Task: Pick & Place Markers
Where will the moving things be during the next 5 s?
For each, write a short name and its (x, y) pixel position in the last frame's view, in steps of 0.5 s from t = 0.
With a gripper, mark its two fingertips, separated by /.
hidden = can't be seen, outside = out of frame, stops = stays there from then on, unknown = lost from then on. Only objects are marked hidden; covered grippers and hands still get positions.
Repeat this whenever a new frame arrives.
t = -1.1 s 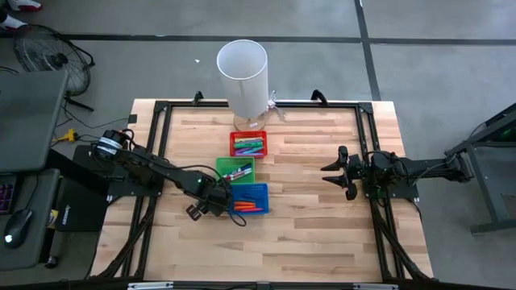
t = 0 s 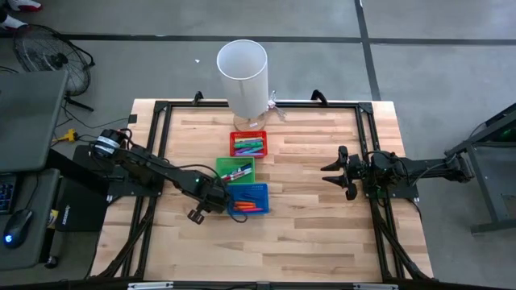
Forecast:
yellow marker: hidden hidden (219, 210) hidden hidden hidden hidden hidden (250, 201) stops
robot's left gripper: (212, 208)/(212, 209) (210, 209)/(209, 210) (218, 211)/(218, 212) (238, 197)/(238, 198) (243, 189)/(243, 190) (243, 196)/(243, 197) (244, 196)/(244, 197) (245, 196)/(245, 197) (246, 195)/(246, 198) (252, 192)/(252, 196) (259, 178)/(259, 182)

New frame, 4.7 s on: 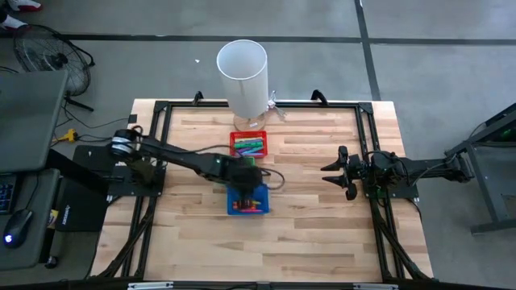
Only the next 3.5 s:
robot's left gripper: (254, 186)/(255, 189) (259, 173)/(260, 176) (243, 168)/(243, 171) (220, 166)/(220, 169) (205, 164)/(205, 167) (204, 160)/(204, 163) (205, 172)/(204, 175) (205, 172)/(204, 175)

